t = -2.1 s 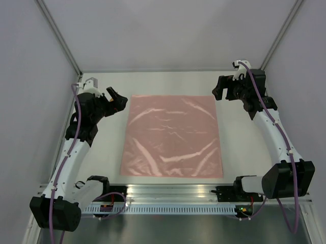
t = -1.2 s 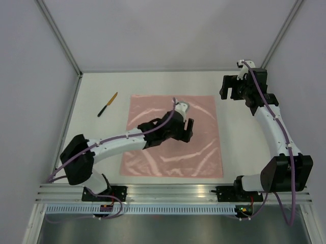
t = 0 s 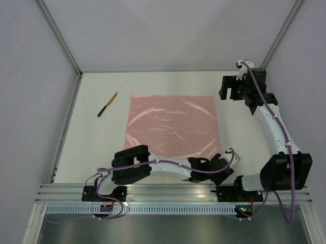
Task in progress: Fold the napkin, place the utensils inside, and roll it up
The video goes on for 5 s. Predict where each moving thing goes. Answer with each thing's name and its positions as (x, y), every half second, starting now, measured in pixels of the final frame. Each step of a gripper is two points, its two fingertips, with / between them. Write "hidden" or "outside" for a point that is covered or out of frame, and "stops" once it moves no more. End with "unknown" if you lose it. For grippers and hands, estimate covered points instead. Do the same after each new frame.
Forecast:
pink napkin: (172, 137) (172, 137) (172, 136) (172, 137) (173, 137) (171, 136) (164, 131) (160, 127) (158, 126) stops
robot's left gripper: (217, 169)/(224, 177) (219, 169)/(223, 175) (221, 172)/(221, 172) (223, 173)/(223, 173) (227, 174)/(227, 174) (209, 144)/(209, 144) (173, 117)/(173, 117) (153, 106)/(153, 106) (147, 100)/(147, 100) (143, 96)/(143, 96) (140, 97)/(140, 97)

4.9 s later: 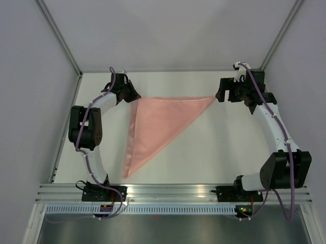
robot's left gripper: (140, 97)/(140, 97) (137, 94)/(137, 94) (136, 94)/(136, 94) (135, 92)/(135, 92) (135, 92)/(135, 92) (135, 93)/(135, 93) (129, 93)/(135, 89) (102, 96)/(110, 92) (97, 106)/(106, 104) (101, 110)/(110, 108) (108, 109)/(111, 109)

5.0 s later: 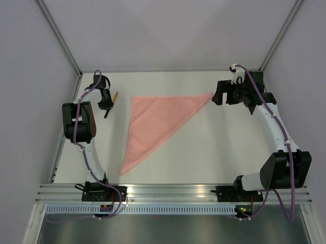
knife with gold blade and black handle: (112, 105) (109, 105) (112, 108) (116, 103) (149, 111) (167, 124) (172, 128) stops
robot's left gripper: (108, 109)/(111, 109) (110, 110)/(110, 110) (113, 113)/(113, 113) (114, 106)/(114, 106) (147, 115)/(148, 115) (163, 128)/(164, 128) (169, 132)/(169, 132) (169, 133)/(169, 133) (170, 133)/(170, 134) stops

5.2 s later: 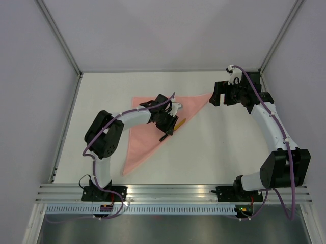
robot's left gripper: (168, 131)/(172, 134) (164, 117)/(170, 121) (115, 78)/(124, 76) (96, 81)/(106, 78) (95, 86)/(105, 83) (97, 88)/(107, 86) (98, 91)/(108, 88) (99, 90)/(109, 88) stops
robot's right gripper: (210, 100)/(225, 98) (205, 102)/(219, 98) (157, 133)/(164, 121) (133, 178)/(133, 168) (126, 177)/(126, 169) (125, 179)/(124, 172) (124, 177)/(123, 169) (124, 175)/(124, 167) (124, 175)/(124, 166) (125, 171)/(124, 170) (125, 170)/(125, 170)

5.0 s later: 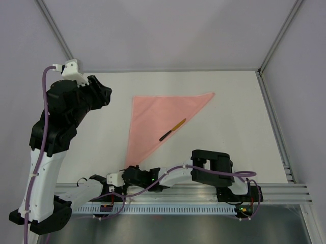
pink napkin: (157, 122) (159, 119) (159, 117) (161, 115) (164, 113) (166, 112) stops
robot's left gripper: (101, 91)/(110, 89) (102, 90)/(111, 88) (106, 88)/(115, 86) (120, 83)/(127, 82) (131, 85)/(137, 84) (140, 94)/(145, 93) (149, 100)/(154, 99) (153, 106)/(158, 105) (156, 106)/(161, 106) (159, 109)/(165, 109) (159, 114)/(164, 114)
robot's right gripper: (125, 170)/(125, 170) (125, 160)/(125, 160) (130, 146)/(130, 146) (154, 122)/(154, 122) (176, 117)/(176, 117) (186, 115)/(186, 115) (190, 113)/(190, 113) (190, 114)/(191, 114) (197, 101)/(206, 98) (211, 93)/(220, 95) (209, 95)/(214, 98)

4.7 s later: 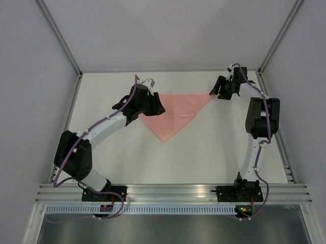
pink napkin: (167, 111) (167, 111) (167, 112) (164, 114) (162, 116) stops
robot's left gripper: (160, 111)/(165, 110) (158, 116)/(163, 115) (156, 119)/(161, 118) (150, 114)/(155, 113) (140, 105)/(144, 103) (139, 106)/(143, 104) (136, 109)/(142, 107) (134, 115)/(136, 114) (134, 120)/(134, 120) (137, 117)/(137, 117) (141, 111)/(141, 111)
robot's right gripper: (210, 94)/(218, 97) (210, 94)/(213, 96) (211, 97)/(211, 97) (193, 99)/(193, 99) (169, 119)/(169, 119) (163, 134)/(163, 134) (160, 138)/(163, 132) (170, 110)/(173, 106) (186, 111)/(186, 111) (187, 115)/(187, 115) (186, 123)/(186, 123)

